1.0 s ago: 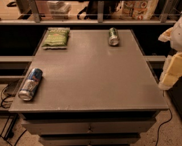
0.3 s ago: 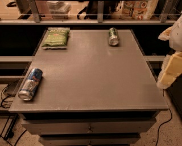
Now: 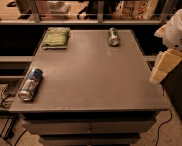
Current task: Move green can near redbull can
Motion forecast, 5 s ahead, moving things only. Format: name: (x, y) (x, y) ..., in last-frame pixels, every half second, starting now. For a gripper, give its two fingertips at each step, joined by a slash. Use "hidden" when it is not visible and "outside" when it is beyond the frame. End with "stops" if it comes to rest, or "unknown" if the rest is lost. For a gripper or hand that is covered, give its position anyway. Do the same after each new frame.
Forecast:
robot gripper with yellow fingers: (153, 81)/(155, 35) (147, 76)/(153, 33) (139, 70)/(151, 32) (131, 64)/(148, 33) (123, 59)/(141, 35) (116, 55)/(135, 36) (113, 54)/(131, 36) (107, 52)/(125, 36) (102, 50)/(119, 35) (100, 46)/(117, 34) (102, 43)/(114, 33)

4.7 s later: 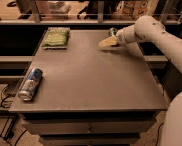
green can: (114, 37) (112, 36) (110, 34) (108, 32) (106, 30) (104, 31) (98, 34) (88, 39) (79, 44) (69, 50) (60, 56)
robot gripper with yellow fingers: (100, 45)/(116, 33) (103, 42)/(113, 33) (104, 39)/(111, 32) (104, 36)/(111, 29) (105, 34)/(110, 27) (103, 35)/(108, 28) (97, 39)/(103, 31) (89, 44)/(95, 35) (80, 49)/(87, 40) (71, 55)/(78, 45) (62, 62)/(69, 51)

